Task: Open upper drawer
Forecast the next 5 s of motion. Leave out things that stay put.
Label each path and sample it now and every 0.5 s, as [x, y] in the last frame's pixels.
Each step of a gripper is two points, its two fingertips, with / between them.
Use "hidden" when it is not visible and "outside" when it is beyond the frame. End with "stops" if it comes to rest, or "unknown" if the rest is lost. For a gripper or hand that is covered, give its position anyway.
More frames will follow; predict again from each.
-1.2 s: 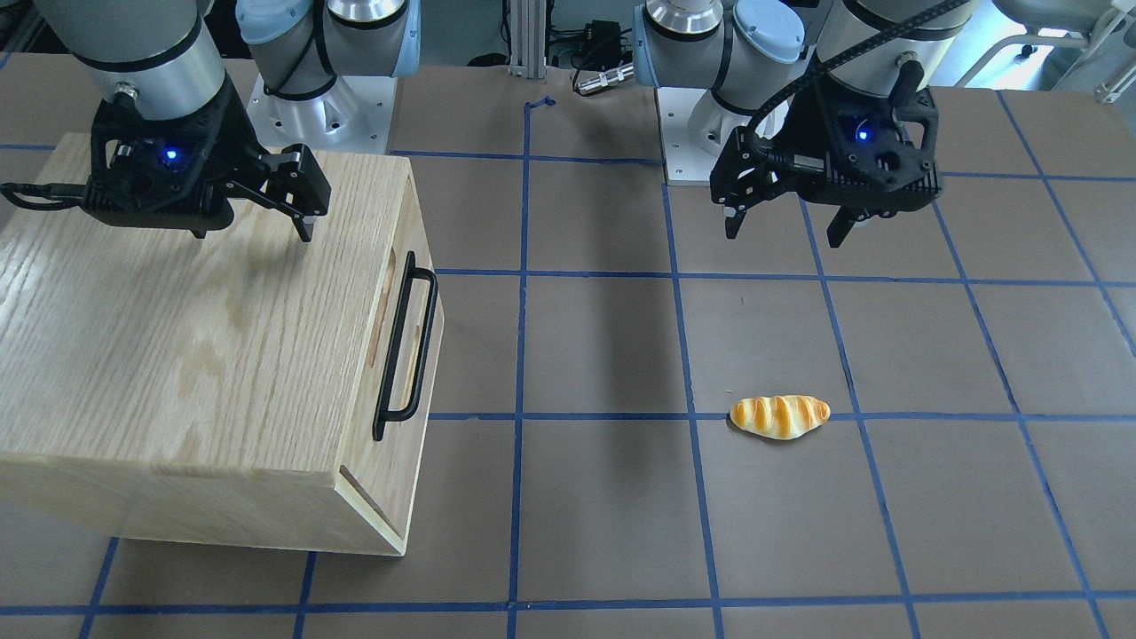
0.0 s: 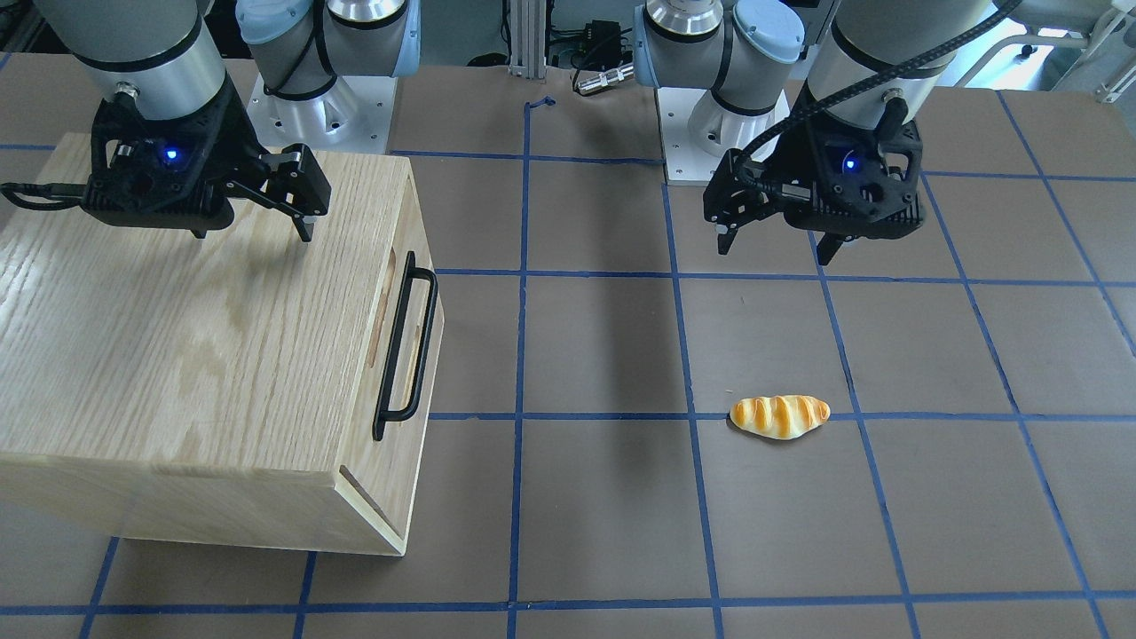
wooden upper drawer with black handle: [270, 350] [270, 350] [270, 350] [270, 350] [270, 350] [270, 350] [271, 350] [275, 350] [279, 350] [299, 350] [331, 351]
robot's left gripper: [817, 256]/[727, 247] [791, 289]/[703, 279] [652, 365]/[571, 351] [556, 384]/[476, 372] [512, 369]/[433, 354] [499, 362]/[420, 346] [493, 358]/[414, 341] [495, 360]/[418, 344] [499, 367]/[422, 349] [514, 372]/[436, 353] [549, 383]/[470, 365]

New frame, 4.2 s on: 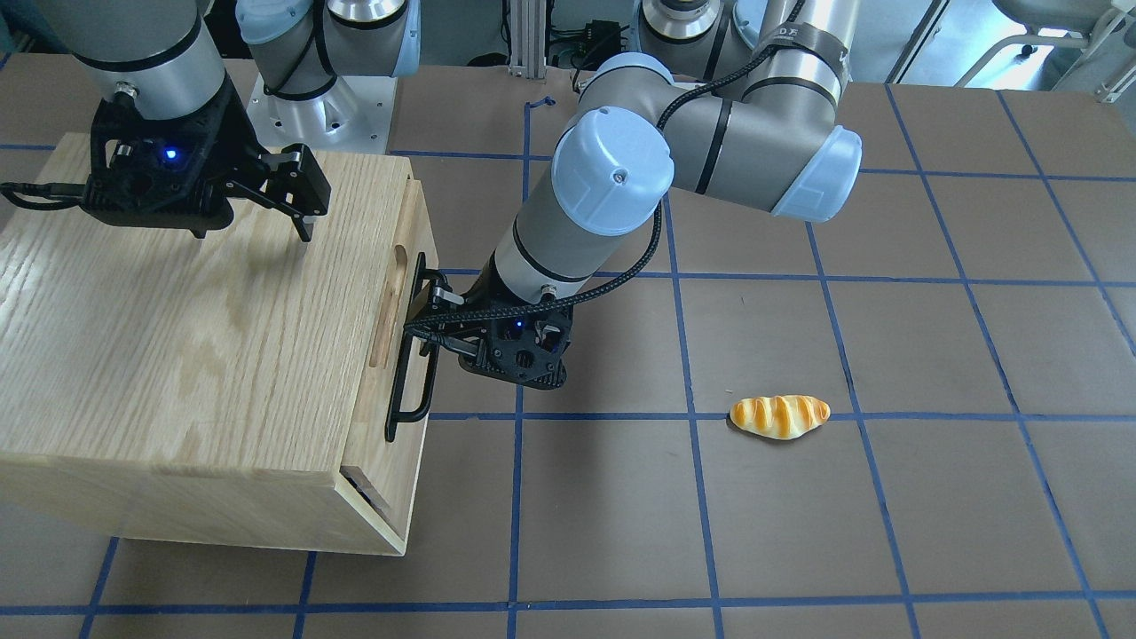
wooden upper drawer with black handle: [280, 350] [313, 350] [345, 351] [377, 351] [429, 353] [455, 353] stops
robot's left gripper: [505, 370]/[428, 352] [527, 377]/[449, 358] [561, 386]/[482, 368] [603, 388]/[526, 370] [655, 384]/[579, 369] [689, 378]/[614, 366] [705, 374]/[630, 362] [761, 345]/[683, 336] [852, 252]/[760, 247] [853, 227]/[760, 222] [850, 227]/[756, 222]

